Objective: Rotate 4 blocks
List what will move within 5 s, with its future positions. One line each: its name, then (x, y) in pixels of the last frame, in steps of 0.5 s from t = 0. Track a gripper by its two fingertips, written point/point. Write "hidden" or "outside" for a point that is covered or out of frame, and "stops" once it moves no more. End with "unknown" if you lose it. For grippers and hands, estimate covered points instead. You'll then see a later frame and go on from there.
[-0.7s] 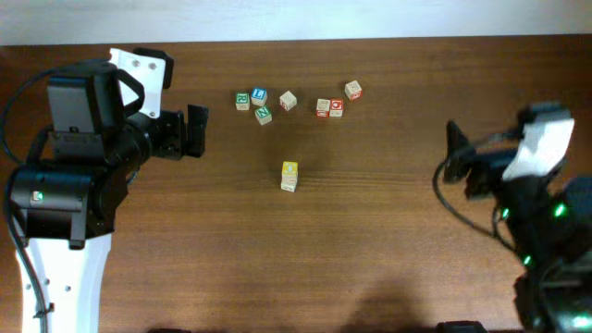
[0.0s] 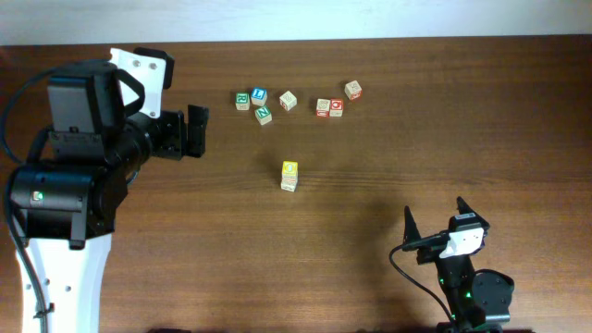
robot's left gripper: (146, 102)/(206, 111) (146, 102)/(206, 111) (118, 158)/(183, 169) (153, 206)/(205, 212) stops

